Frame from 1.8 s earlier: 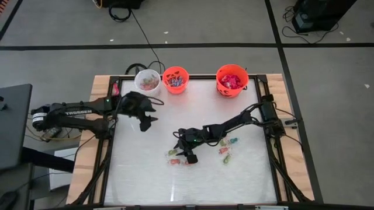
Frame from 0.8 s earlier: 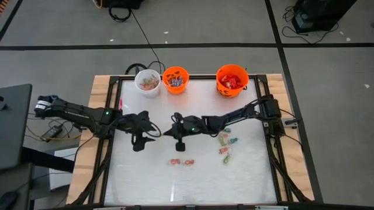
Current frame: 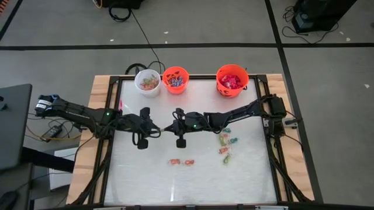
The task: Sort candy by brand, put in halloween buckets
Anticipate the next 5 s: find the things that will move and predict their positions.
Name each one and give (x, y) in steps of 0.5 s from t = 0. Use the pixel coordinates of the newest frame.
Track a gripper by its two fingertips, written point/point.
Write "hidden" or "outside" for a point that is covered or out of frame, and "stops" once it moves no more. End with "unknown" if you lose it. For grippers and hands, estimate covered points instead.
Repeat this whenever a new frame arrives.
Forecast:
green wrapped candy: (162, 130) (146, 85) (146, 80) hidden hidden hidden hidden hidden hidden hidden hidden
orange wrapped candy: (174, 162) (174, 162) (174, 162) (174, 160) (173, 151) (168, 136) (165, 123) (159, 104) (149, 84) (148, 86) hidden
robot's left gripper: (160, 129)/(160, 132) (146, 89)/(147, 90) (139, 81)/(141, 82) (151, 97)/(154, 103) (158, 122)/(158, 128) (163, 128)/(162, 134) (165, 121)/(165, 126) (156, 95)/(157, 96) (142, 79)/(146, 82) (152, 88)/(156, 94) (162, 107)/(163, 114)
robot's right gripper: (165, 129)/(165, 129) (173, 143)/(174, 134) (175, 152)/(174, 142) (176, 168)/(174, 159) (174, 151)/(174, 150) (168, 130)/(168, 129) (165, 126)/(165, 125) (176, 139)/(178, 135) (184, 155)/(186, 150) (191, 164)/(192, 159) (178, 140)/(178, 139)

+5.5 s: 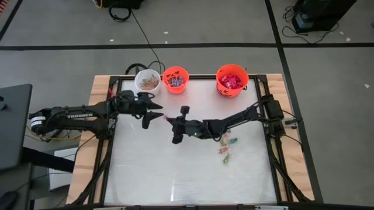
orange wrapped candy: (165, 118) (165, 113) (165, 111) (165, 111) (164, 109) (164, 107) (161, 101) (156, 94) (152, 87) hidden hidden
robot's left gripper: (163, 108)/(164, 114) (163, 108)/(164, 114) (164, 106)/(164, 109) (164, 109)/(164, 110) (164, 102)/(165, 106) (163, 98)/(165, 105) (164, 103)/(164, 103) (153, 81)/(153, 81) (143, 77)/(148, 80) (155, 87)/(159, 93) (161, 97)/(164, 104)
robot's right gripper: (167, 119)/(167, 119) (167, 112)/(167, 112) (166, 112)/(166, 112) (164, 113)/(165, 111) (166, 108)/(166, 108) (166, 107)/(166, 107) (165, 106)/(165, 106) (170, 113)/(173, 110) (180, 119)/(182, 116) (208, 128)/(209, 124) (223, 135)/(225, 130)

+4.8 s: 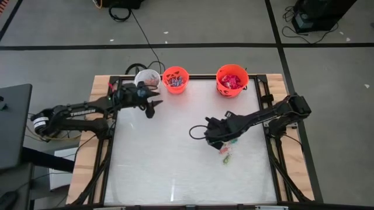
pink wrapped candy: hidden hidden hidden (197, 125) (181, 125) (173, 124) (172, 123) (170, 118) (165, 108) (161, 98) (161, 98)
teal wrapped candy: hidden hidden hidden (199, 121) (182, 120) (174, 119) (172, 118) (170, 114) (159, 98) (148, 82) hidden
robot's left gripper: (160, 93)/(163, 100) (163, 102)/(165, 109) (163, 103)/(165, 110) (164, 102)/(166, 109) (167, 110)/(168, 118) (170, 116)/(170, 125) (171, 114)/(171, 122) (171, 116)/(171, 116) (159, 87)/(159, 87) (145, 75)/(148, 77) (161, 97)/(162, 104)
robot's right gripper: (217, 130)/(220, 127) (227, 134)/(230, 129) (226, 131)/(227, 130) (202, 123)/(202, 123) (183, 121)/(183, 121) (173, 121)/(173, 121) (173, 119)/(173, 119) (172, 118)/(172, 118) (176, 119)/(177, 117) (176, 119)/(176, 119) (189, 120)/(189, 119)

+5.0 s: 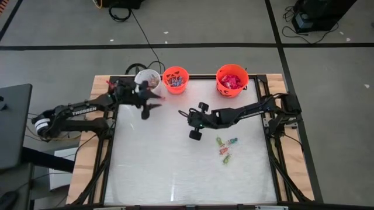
white bucket: (148, 83) (148, 82) (148, 81) (147, 80) (143, 80) (139, 80) (132, 81) (125, 83) stops
robot's left gripper: (161, 97)/(162, 104) (162, 99)/(163, 106) (164, 95)/(165, 100) (169, 104)/(168, 109) (161, 93)/(162, 98) (161, 94)/(162, 99) (162, 95)/(163, 99) (160, 99)/(161, 103) (158, 97)/(159, 99) (159, 90)/(159, 90) (158, 91)/(160, 96)

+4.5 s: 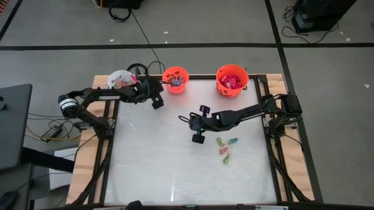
white bucket: (122, 83) (122, 83) (122, 83) (122, 83) (122, 84) (122, 85) (122, 85) (124, 86) (128, 87) (131, 87) (131, 87)
robot's left gripper: (159, 90)/(159, 90) (158, 91)/(160, 96) (157, 93)/(157, 93) (157, 90)/(157, 90) (132, 77)/(132, 77) (126, 76)/(127, 77) (124, 73)/(125, 74) (130, 85)/(131, 85) (141, 82)/(142, 83) (145, 84)/(146, 85) (164, 114)/(164, 117)
robot's right gripper: (192, 124)/(192, 123) (192, 125)/(192, 124) (192, 125)/(192, 125) (193, 125)/(193, 125) (193, 125)/(193, 125) (192, 126)/(192, 126) (191, 128)/(191, 128) (191, 128)/(191, 128) (191, 128)/(191, 128) (205, 128)/(206, 125) (219, 138)/(222, 135)

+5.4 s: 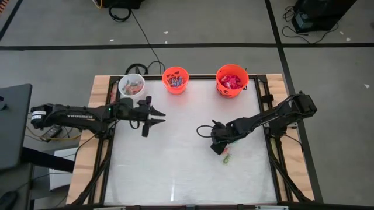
green wrapped candy: hidden hidden (187, 125) (184, 117) (182, 110) (180, 107) (176, 106) hidden hidden hidden (131, 85)
robot's left gripper: (166, 115)/(165, 120) (167, 117)/(167, 122) (174, 115)/(174, 119) (177, 111)/(176, 119) (179, 103)/(180, 111) (184, 107)/(184, 112) (166, 91)/(167, 92) (135, 74)/(139, 75) (142, 79)/(147, 83) (167, 112)/(166, 119) (168, 111)/(167, 118)
robot's right gripper: (219, 143)/(221, 140) (209, 136)/(209, 136) (187, 125)/(187, 125) (185, 116)/(185, 116) (183, 110)/(183, 109) (183, 110)/(183, 110) (194, 106)/(197, 102) (196, 110)/(198, 105) (203, 118)/(205, 113) (219, 137)/(220, 132) (231, 147)/(232, 142)

